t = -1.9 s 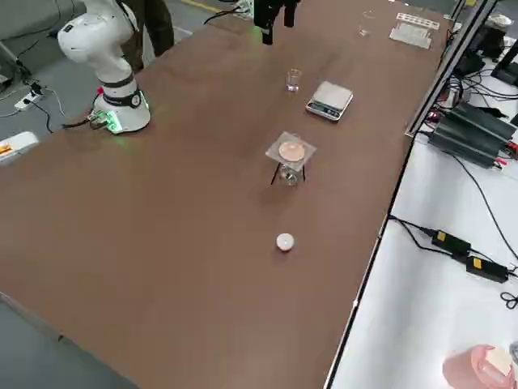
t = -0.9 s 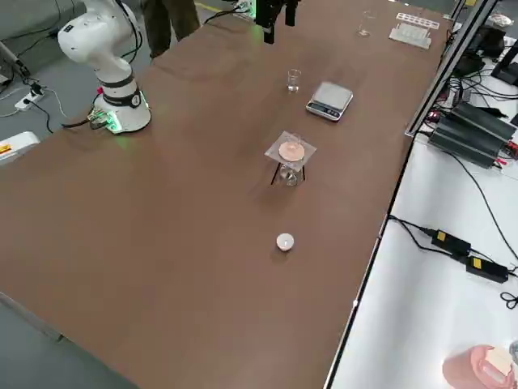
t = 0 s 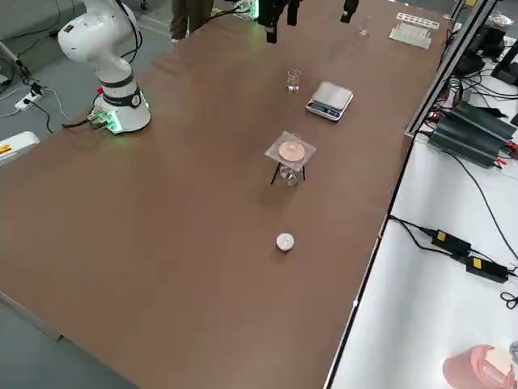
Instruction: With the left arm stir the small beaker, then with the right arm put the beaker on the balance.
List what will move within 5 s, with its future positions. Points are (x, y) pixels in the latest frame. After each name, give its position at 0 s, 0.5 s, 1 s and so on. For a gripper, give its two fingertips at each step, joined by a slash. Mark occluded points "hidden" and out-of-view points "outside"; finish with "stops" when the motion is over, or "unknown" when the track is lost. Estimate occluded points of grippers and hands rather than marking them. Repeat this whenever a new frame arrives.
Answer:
glass stirring rod: (342, 32) (318, 46) (305, 56) (297, 62) (296, 65) (295, 68) stops
robot's left gripper: (349, 10)/(352, 12) (327, 29)/(329, 31) (310, 34)/(312, 36) (306, 43)/(307, 44) (303, 48)/(304, 49) (302, 50)/(304, 51) (303, 52)/(304, 53) stops
robot's right gripper: (275, 40)/(293, 24) (281, 51)/(298, 35) stops

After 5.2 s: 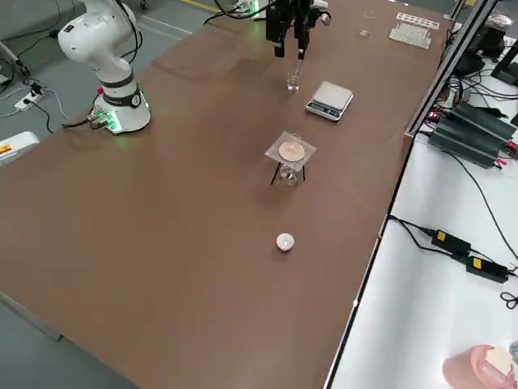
glass stirring rod: (297, 70) (299, 68) (300, 66) (299, 63) (297, 59) (299, 56) (301, 51) (302, 45) (302, 42) (299, 52) (295, 62)
robot's left gripper: (308, 52)/(308, 52) (310, 50)/(310, 50) (311, 47)/(311, 47) (310, 45)/(310, 45) (308, 39)/(308, 39) (308, 37)/(308, 37) (312, 32)/(313, 33) (326, 14)/(326, 14) (311, 19)/(311, 19) (310, 32)/(310, 31) (306, 43)/(306, 43)
robot's right gripper: (282, 54)/(299, 37) (284, 54)/(300, 37) (280, 57)/(297, 40) (276, 58)/(292, 42) (275, 58)/(291, 42) (276, 58)/(291, 41) (276, 58)/(291, 41) (276, 58)/(291, 41) (275, 59)/(290, 41) (273, 59)/(288, 42) (268, 61)/(284, 44)

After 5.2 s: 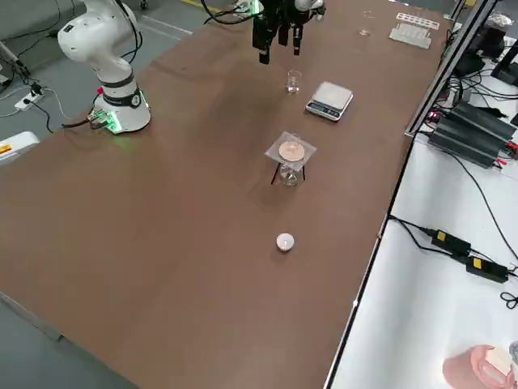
glass stirring rod: (294, 66) (294, 68) (294, 70) (295, 70) (295, 70) (295, 70) (295, 70) (295, 69) (295, 67) (295, 64) (307, 53)
robot's left gripper: (303, 46)/(303, 46) (307, 48)/(307, 47) (307, 50)/(307, 49) (307, 50)/(307, 50) (309, 50)/(309, 49) (304, 50)/(304, 49) (307, 50)/(307, 49) (304, 50)/(303, 49) (307, 49)/(307, 48) (305, 45)/(305, 44) (307, 36)/(307, 36)

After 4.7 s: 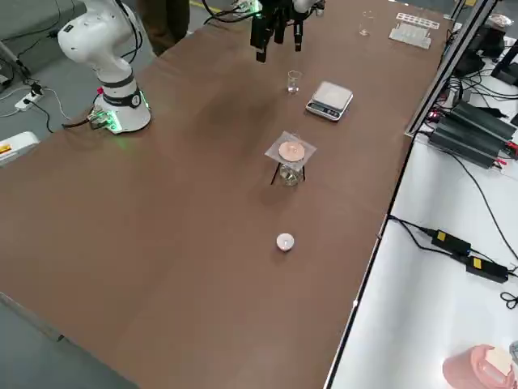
glass stirring rod: (295, 63) (315, 45) (333, 31) (348, 22) (364, 13) (371, 10) stops
robot's left gripper: (305, 42)/(305, 41) (314, 30)/(314, 29) (347, 5)/(346, 4) outside outside outside outside outside outside outside outside
robot's right gripper: (264, 58)/(279, 41) (264, 58)/(279, 41) (264, 58)/(279, 41) (264, 57)/(279, 40) (276, 50)/(278, 31) (306, 38)/(288, 21) (336, 42)/(316, 27) (341, 48)/(322, 32) (331, 66)/(311, 54) (317, 68)/(298, 60) (306, 75)/(288, 67)

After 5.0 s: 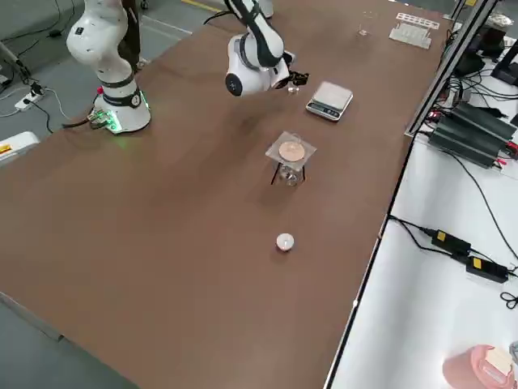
robot's right gripper: (306, 75)/(288, 67) (299, 83)/(284, 71) (289, 87)/(275, 75) (286, 87)/(272, 75) (291, 84)/(277, 73) (288, 87)/(274, 76) (293, 84)/(279, 74) (294, 84)/(280, 74) (298, 84)/(284, 74) (301, 84)/(287, 75) (302, 83)/(293, 76)

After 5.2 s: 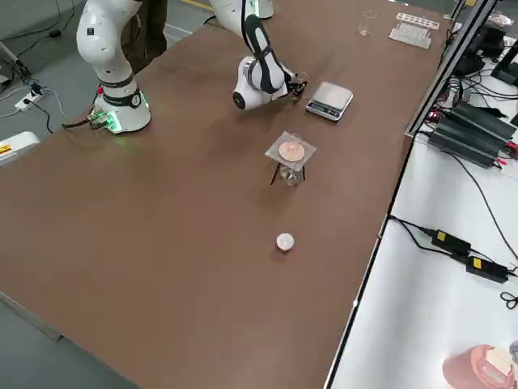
small glass beaker: (300, 84) (311, 80) (321, 76) (327, 78) (329, 83) stops
robot's right gripper: (304, 83)/(296, 77) (317, 73)/(308, 66) (329, 71)/(320, 64) (334, 81)/(325, 74) (335, 87)/(326, 80) (336, 89)/(322, 77) (334, 91)/(321, 79) (332, 92)/(319, 80) (334, 86)/(321, 73) (334, 82)/(321, 69) (335, 80)/(324, 66)

